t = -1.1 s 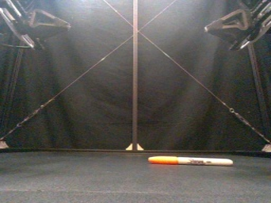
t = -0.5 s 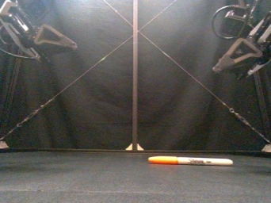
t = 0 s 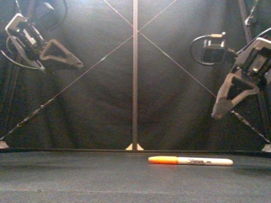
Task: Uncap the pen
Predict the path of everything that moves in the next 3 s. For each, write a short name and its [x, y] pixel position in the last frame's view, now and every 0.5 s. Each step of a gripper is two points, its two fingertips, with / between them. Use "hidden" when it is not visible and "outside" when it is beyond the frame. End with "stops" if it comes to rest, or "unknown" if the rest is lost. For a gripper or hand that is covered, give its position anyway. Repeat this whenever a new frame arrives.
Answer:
marker pen with orange cap: [191, 161] [191, 161] [183, 152] [175, 143] [157, 119] [141, 98] [137, 92]
robot's left gripper: [71, 60]/[71, 60] [78, 68]/[75, 64] [83, 79]/[75, 69] [86, 76]/[79, 65] [104, 84]/[103, 72] [109, 83]/[108, 71] [108, 86]/[110, 73]
robot's right gripper: [213, 107]/[213, 108] [210, 130]/[205, 136] [207, 146]/[202, 150] [207, 150]/[204, 152] [168, 102]/[166, 106] [158, 92]/[157, 95] [154, 86]/[153, 89]

